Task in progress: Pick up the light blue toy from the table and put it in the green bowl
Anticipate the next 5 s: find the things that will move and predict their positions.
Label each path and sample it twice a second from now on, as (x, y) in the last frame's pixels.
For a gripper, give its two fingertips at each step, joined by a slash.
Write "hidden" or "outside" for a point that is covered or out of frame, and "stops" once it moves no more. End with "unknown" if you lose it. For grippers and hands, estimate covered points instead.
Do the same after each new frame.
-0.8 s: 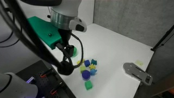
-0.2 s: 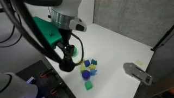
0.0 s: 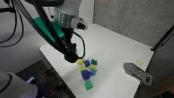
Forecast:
light blue toy: (93, 72) (93, 72) (93, 72) (93, 72) (93, 72) (93, 72) (94, 70) (94, 69) (90, 63) (83, 53) (76, 47)
gripper: (66, 59)/(56, 49) (76, 55)/(67, 48) (89, 56)/(81, 50) (96, 63)/(89, 56) (97, 67)/(92, 60) (96, 73)/(92, 66) (95, 75)/(91, 69) (94, 72)/(93, 69) (94, 62)/(93, 60) (85, 50)/(84, 49) (76, 47)/(75, 46)

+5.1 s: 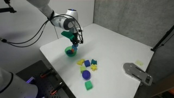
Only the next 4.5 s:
light blue toy: (75, 47) (76, 48) (75, 49) (74, 49) (74, 50) stops
gripper: (75, 47)/(74, 46) (76, 47)/(74, 47) (76, 50)/(75, 49) (75, 48)/(73, 48) (74, 48)/(71, 48) (75, 46)/(69, 45) (76, 45)/(69, 43) (79, 47)/(73, 43) (76, 44)/(70, 39) (73, 37)/(65, 32)

